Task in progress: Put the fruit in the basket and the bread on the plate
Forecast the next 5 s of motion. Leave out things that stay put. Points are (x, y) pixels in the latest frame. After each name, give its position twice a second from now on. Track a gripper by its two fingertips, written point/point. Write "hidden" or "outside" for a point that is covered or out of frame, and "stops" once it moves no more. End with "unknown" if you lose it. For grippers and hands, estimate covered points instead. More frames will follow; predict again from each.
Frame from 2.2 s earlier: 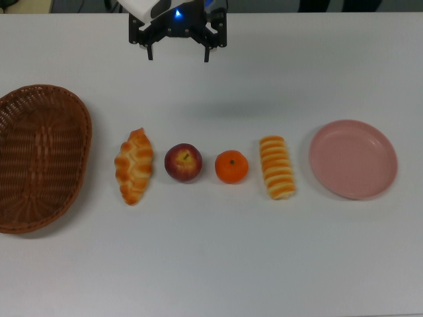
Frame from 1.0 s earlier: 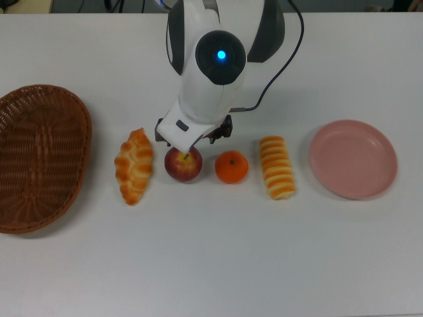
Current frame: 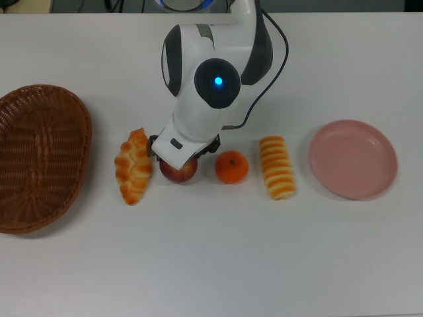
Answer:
red apple: (178, 164) (173, 166) (62, 143) (34, 167) (28, 174) stops
gripper: (159, 157)/(194, 156) (151, 160)/(187, 159) (43, 128)/(86, 137) (16, 154)/(53, 164) (6, 157)/(48, 168) (17, 154)/(62, 165) (139, 163)/(180, 164) (135, 166)/(173, 167) (131, 168)/(162, 169) (131, 169)/(142, 169) (134, 171)/(138, 171)

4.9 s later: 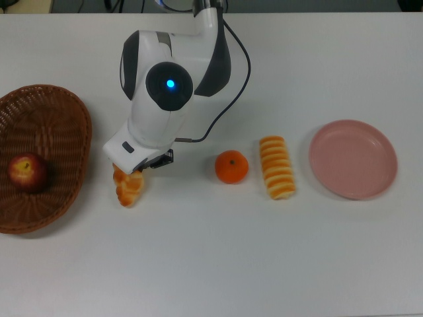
braided pointed bread: (129, 168) (188, 172) (304, 162) (354, 155) (368, 149) stops
orange mandarin: (231, 166) (231, 166) (231, 166) (231, 166) (231, 166) (231, 166) (231, 166) (231, 166) (230, 167) (215, 170) (154, 166)
gripper: (133, 169)/(138, 170) (193, 172)/(197, 172) (315, 162)/(320, 161) (370, 149)/(373, 147) (371, 144)/(377, 140) (360, 147)/(386, 136) (251, 155)/(289, 149) (220, 162)/(256, 156) (213, 165)/(247, 159) (207, 167)/(235, 163) (141, 161)/(176, 164)

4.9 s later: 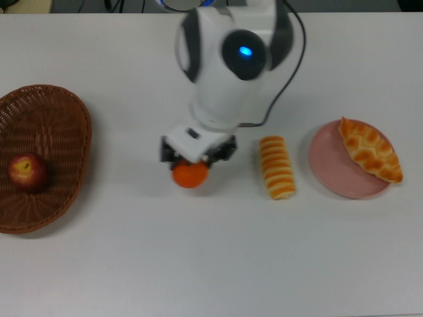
orange mandarin: (190, 171) (65, 152) (52, 147) (59, 151) stops
ridged oblong bread roll: (277, 167) (277, 167) (277, 167) (277, 167) (277, 167) (277, 167) (277, 167) (277, 167) (276, 168) (281, 166) (323, 151)
gripper: (174, 167)/(207, 166) (50, 142)/(85, 151) (36, 135)/(68, 145) (32, 135)/(73, 148) (96, 152)/(139, 158) (197, 158)/(239, 154) (260, 149)/(296, 139) (258, 155)/(287, 145) (266, 153)/(278, 150) (272, 151)/(279, 149) (313, 136)/(320, 134)

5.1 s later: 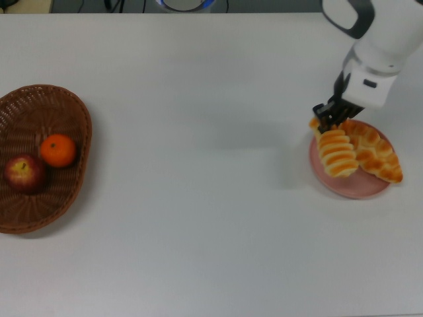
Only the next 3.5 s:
gripper: (321, 132)/(328, 130) (329, 131)/(337, 128) (322, 121)/(350, 112) (258, 78)/(300, 74) (167, 58)/(216, 57) (124, 59)/(172, 60) (114, 61)/(161, 62) (111, 63)/(158, 63)

